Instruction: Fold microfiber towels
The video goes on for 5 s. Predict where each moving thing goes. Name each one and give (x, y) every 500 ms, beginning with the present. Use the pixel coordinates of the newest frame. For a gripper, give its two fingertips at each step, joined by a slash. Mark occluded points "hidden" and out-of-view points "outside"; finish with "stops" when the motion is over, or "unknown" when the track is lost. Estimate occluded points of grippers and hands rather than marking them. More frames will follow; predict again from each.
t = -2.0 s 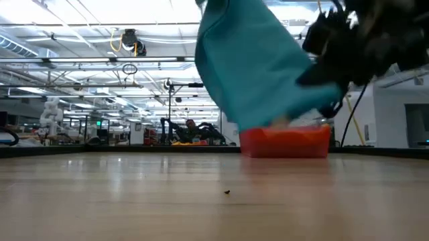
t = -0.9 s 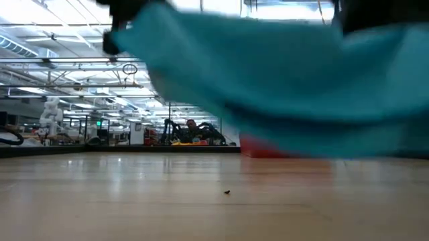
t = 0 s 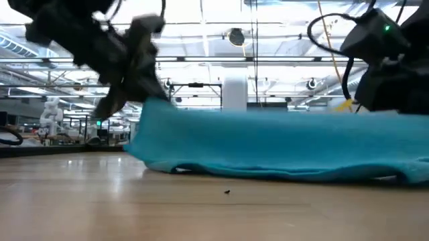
teal microfiber towel: (290, 145) (290, 157) (289, 159) (288, 161) (288, 163) (286, 162) (285, 161) (275, 157) (278, 162) stops
robot's left gripper: (174, 108)/(174, 107) (180, 124)/(181, 124) (168, 136)/(177, 130) (142, 129)/(154, 119) (136, 113)/(141, 102) (157, 133)/(156, 126) (186, 150)/(185, 150) (193, 124)/(194, 117) (197, 136)/(200, 128) (170, 112)/(172, 99) (123, 126)/(121, 115)
robot's right gripper: outside outside (399, 135)/(398, 151) (392, 111)/(395, 130) (359, 82)/(363, 101) (297, 55)/(298, 76) (274, 87)/(278, 105) (281, 125)/(283, 139) (289, 166)/(290, 171) (287, 164)/(287, 165) (289, 132)/(289, 133)

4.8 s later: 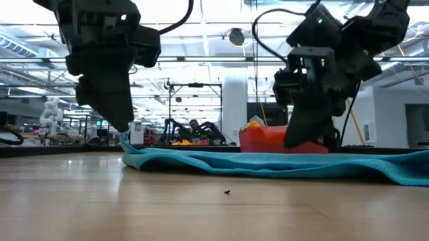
teal microfiber towel: (280, 164) (280, 164) (280, 164) (276, 164) (273, 163) (265, 160) (248, 146) (248, 135) (251, 141) (256, 143) (260, 144)
robot's left gripper: (126, 130)/(130, 121) (134, 130)/(124, 130) (149, 148)/(143, 150) (142, 151)/(132, 150) (153, 158)/(145, 162) (158, 144)/(158, 144) (166, 108)/(166, 107) (179, 85)/(179, 85) (185, 97)/(185, 92) (185, 107)/(189, 86) (151, 93)/(153, 82)
robot's right gripper: (287, 145)/(287, 146) (291, 129)/(291, 131) (291, 130)/(291, 131) (290, 131)/(291, 132) (289, 130)/(289, 132) (272, 95)/(272, 98) (270, 84)/(266, 98) (211, 87)/(212, 102) (201, 105)/(201, 107) (200, 107)/(200, 107) (198, 108)/(198, 108)

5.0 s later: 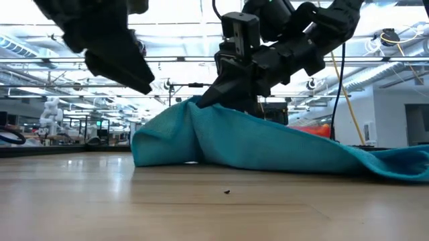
robot's left gripper: (151, 93)/(153, 82) (162, 124)/(160, 131) (173, 127)/(178, 133) (180, 100)/(181, 99) (178, 100)/(181, 98) (175, 93)/(176, 90) (170, 94)/(171, 92) (167, 102)/(170, 101) (162, 102)/(163, 101) (162, 123)/(167, 126) (164, 124)/(169, 127)
robot's right gripper: (198, 108)/(198, 108) (199, 110)/(199, 110) (204, 110)/(204, 110) (205, 110)/(205, 110) (205, 110)/(205, 110) (208, 114)/(209, 115) (208, 114)/(208, 114) (208, 114)/(208, 114) (208, 114)/(208, 114) (209, 113)/(209, 113) (209, 110)/(209, 111)

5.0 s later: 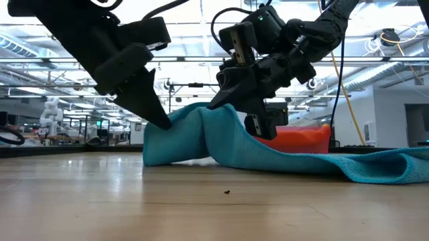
teal microfiber towel: (263, 151) (261, 149) (252, 155) (242, 160) (230, 164) (217, 169) (214, 169) (217, 168) (219, 166) (221, 165) (222, 164)
robot's left gripper: (164, 124)/(169, 127) (179, 104)/(179, 104) (145, 118)/(144, 118) (74, 133)/(73, 133) (57, 121)/(33, 110) (16, 98)/outside (127, 116)/(129, 104) (132, 162)/(131, 163) (140, 142)/(140, 143) (235, 73)/(238, 66) (226, 161)/(231, 158)
robot's right gripper: (209, 110)/(209, 111) (210, 111)/(210, 112) (241, 77)/(244, 102) (307, 146)/(305, 155) (303, 174)/(303, 175) (302, 175)/(302, 175) (307, 177)/(307, 177) (302, 168)/(302, 169) (297, 128)/(298, 129) (357, 96)/(357, 103) (374, 142)/(369, 149)

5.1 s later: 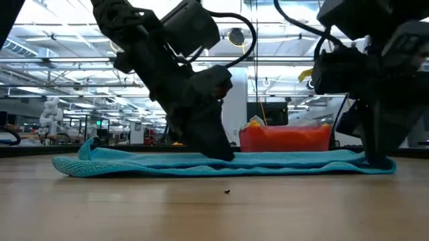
teal microfiber towel: (223, 163) (221, 164) (219, 164) (214, 164) (205, 163) (202, 163) (201, 163) (194, 160) (186, 154) (199, 150) (215, 155)
robot's left gripper: (225, 163)/(230, 160) (217, 170)/(221, 168) (211, 174)/(215, 173) (206, 155)/(210, 153) (147, 107)/(144, 101) (97, 128)/(88, 124) (88, 155)/(83, 154) (113, 107)/(113, 106) (131, 80)/(131, 80) (132, 80)/(132, 80) (95, 98)/(97, 87)
robot's right gripper: (383, 153)/(375, 160) (396, 163)/(390, 166) (404, 158)/(400, 159) (383, 126)/(381, 129) (361, 107)/(359, 112) (359, 91)/(356, 99) (284, 46)/(282, 58) (170, 48)/(170, 63) (151, 158)/(154, 165) (166, 168)/(170, 171) (170, 167)/(174, 171)

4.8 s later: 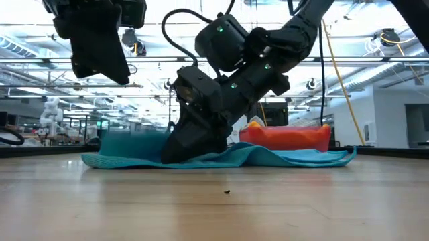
teal microfiber towel: (214, 155) (216, 156) (216, 156) (217, 156) (215, 156) (211, 157) (206, 157) (191, 159) stops
robot's left gripper: (126, 83)/(127, 78) (60, 132)/(63, 124) (79, 161)/(76, 160) (102, 150)/(97, 141) (105, 147)/(107, 138) (87, 161)/(88, 161) (62, 170)/(65, 168) (25, 164)/(26, 153) (75, 125)/(61, 110) (101, 144)/(88, 146) (99, 150)/(87, 152)
robot's right gripper: (170, 168)/(174, 171) (170, 166)/(174, 171) (171, 166)/(174, 171) (171, 166)/(175, 171) (170, 166)/(174, 170) (168, 159)/(172, 164) (167, 152)/(171, 158) (191, 112)/(192, 121) (308, 93)/(305, 102) (338, 117)/(336, 124) (326, 114)/(325, 121)

